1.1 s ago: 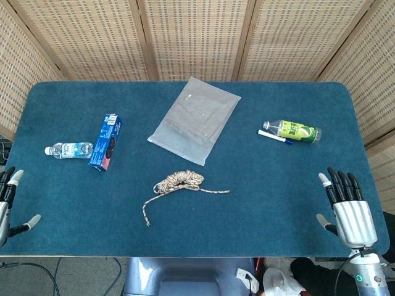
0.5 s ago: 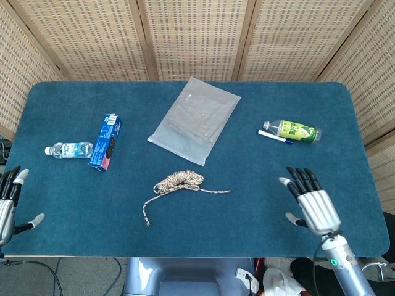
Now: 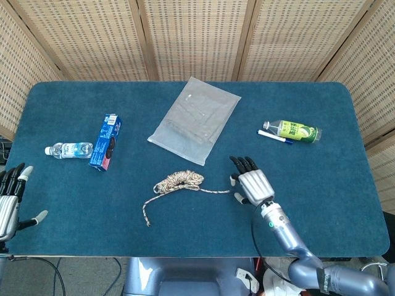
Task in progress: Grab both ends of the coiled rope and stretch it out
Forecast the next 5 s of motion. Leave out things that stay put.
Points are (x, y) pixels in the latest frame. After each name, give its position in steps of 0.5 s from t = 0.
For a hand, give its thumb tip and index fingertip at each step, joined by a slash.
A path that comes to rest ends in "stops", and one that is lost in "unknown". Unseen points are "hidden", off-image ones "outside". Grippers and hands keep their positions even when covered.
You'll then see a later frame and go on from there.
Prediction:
left robot hand: (46, 212)/(31, 167) (50, 213)/(38, 168) (52, 213)/(41, 169) (52, 213)/(41, 169) (53, 213)/(41, 169) (59, 215)/(52, 171) (97, 210)/(107, 189) (132, 212)/(142, 204) (146, 215)/(152, 211) (151, 216)/(157, 213) (153, 216)/(158, 213)
right robot hand: (236, 194)/(233, 183) (230, 195)/(228, 187) (224, 195)/(221, 188) (221, 194)/(220, 189) (220, 193)/(218, 189) stops

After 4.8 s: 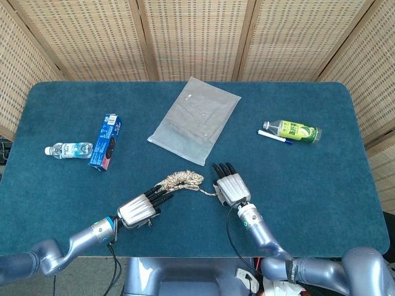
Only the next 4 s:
left robot hand: (152, 216)/(157, 213) (153, 216)/(158, 213) (153, 215)/(157, 213) (150, 212)/(154, 209) (117, 193)/(120, 190) (85, 179)/(87, 176) (77, 177)/(79, 174) (72, 184)/(75, 165) (64, 192)/(70, 149)
right robot hand: (217, 194)/(216, 191) (218, 193)/(217, 190) (218, 193)/(217, 189) (219, 193)/(218, 189) (232, 187)/(230, 184) (255, 180)/(254, 177) (264, 179)/(263, 175) (270, 182)/(266, 165) (274, 187)/(266, 149)

